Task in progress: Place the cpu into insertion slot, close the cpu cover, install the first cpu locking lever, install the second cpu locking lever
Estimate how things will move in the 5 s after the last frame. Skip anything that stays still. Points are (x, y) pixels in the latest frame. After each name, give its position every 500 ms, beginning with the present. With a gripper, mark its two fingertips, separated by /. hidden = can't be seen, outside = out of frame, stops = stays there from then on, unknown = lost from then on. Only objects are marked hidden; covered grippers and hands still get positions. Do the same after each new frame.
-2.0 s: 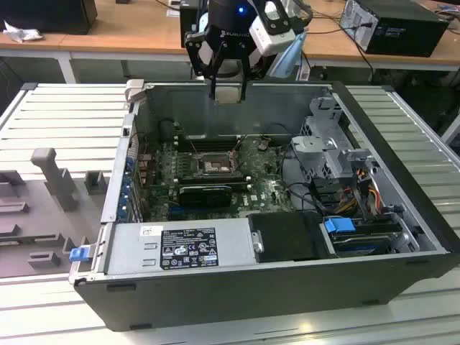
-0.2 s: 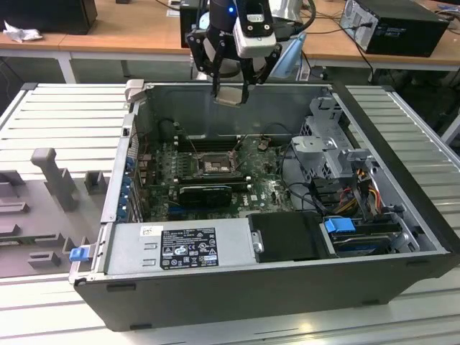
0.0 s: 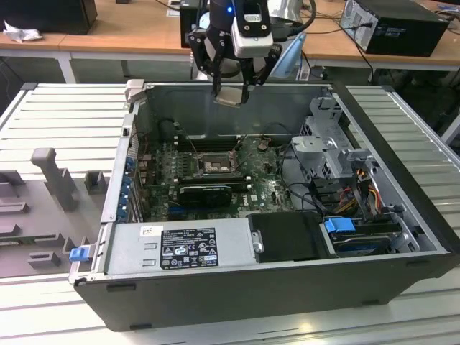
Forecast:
gripper: (243, 101)/(218, 95) (243, 102)/(220, 95) (243, 103)/(221, 95) (243, 103)/(221, 95) (244, 104)/(223, 94) (244, 105)/(224, 94) (244, 105)/(226, 94) (244, 106)/(227, 94) (243, 107)/(229, 94) stops

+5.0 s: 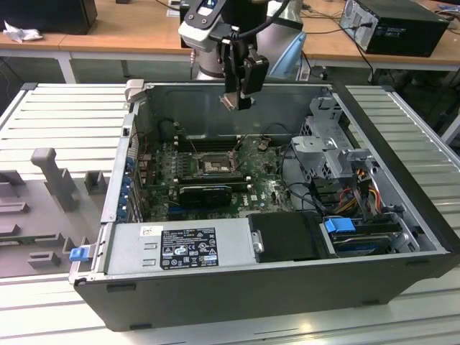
square silver CPU: (236, 101) (235, 102) (234, 104) (233, 105) (231, 107) (230, 109) (228, 111) (226, 113) (225, 114) (225, 116) (223, 118)
gripper: (242, 109)/(232, 95) (241, 110)/(235, 95) (240, 110)/(236, 96) (239, 111)/(237, 96) (233, 115)/(230, 101) (229, 119)/(227, 104) (227, 121)/(225, 106) (227, 122)/(224, 107) (225, 124)/(223, 109) stops

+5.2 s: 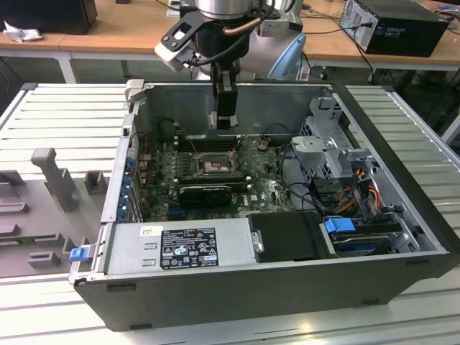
square silver CPU: (223, 119) (222, 123) (220, 126) (220, 127) (219, 132) (219, 139) (218, 146) (218, 152) (218, 157) (217, 161) (216, 162)
gripper: (223, 129)/(221, 114) (222, 133)/(219, 117) (221, 136)/(218, 121) (220, 137)/(218, 121) (219, 142)/(217, 127) (219, 150)/(216, 134) (218, 157)/(216, 141) (218, 159)/(216, 144) (217, 166)/(216, 151) (217, 170)/(215, 155) (216, 171)/(215, 156)

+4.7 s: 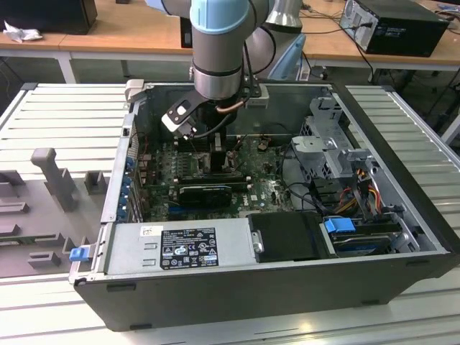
gripper: (216, 170)/(215, 155) (216, 171)/(215, 157) (215, 171)/(214, 157) (215, 172)/(214, 157) (216, 173)/(215, 156) (216, 169)/(215, 153) (216, 163)/(216, 157) (216, 159)/(216, 159) (216, 158)/(216, 158) (220, 158)/(220, 158) (220, 156)/(220, 155)

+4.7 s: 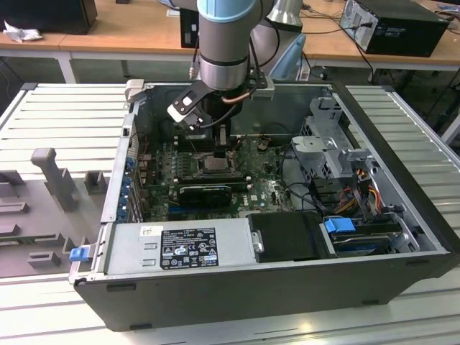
gripper: (220, 157)/(220, 157) (220, 155)/(220, 155) (223, 155)/(223, 155) (224, 153)/(224, 153) (224, 147)/(224, 146) (230, 142)/(230, 141) (233, 136)/(233, 135) (243, 135)/(243, 135) (249, 135)/(249, 135) (255, 135)/(255, 135) (259, 138)/(259, 138)

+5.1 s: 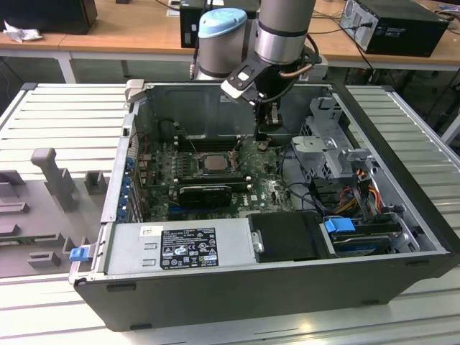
metal CPU socket cover: (236, 152) (236, 152) (235, 151) (232, 151) (221, 159) (216, 162) stops
gripper: (259, 140)/(259, 140) (259, 144)/(259, 144) (253, 146)/(253, 146) (245, 146)/(245, 146) (237, 146)/(237, 146) (232, 151)/(232, 150) (225, 154)/(225, 153) (215, 154)/(215, 154) (212, 154)/(212, 154) (212, 151)/(212, 151) (212, 140)/(212, 139)

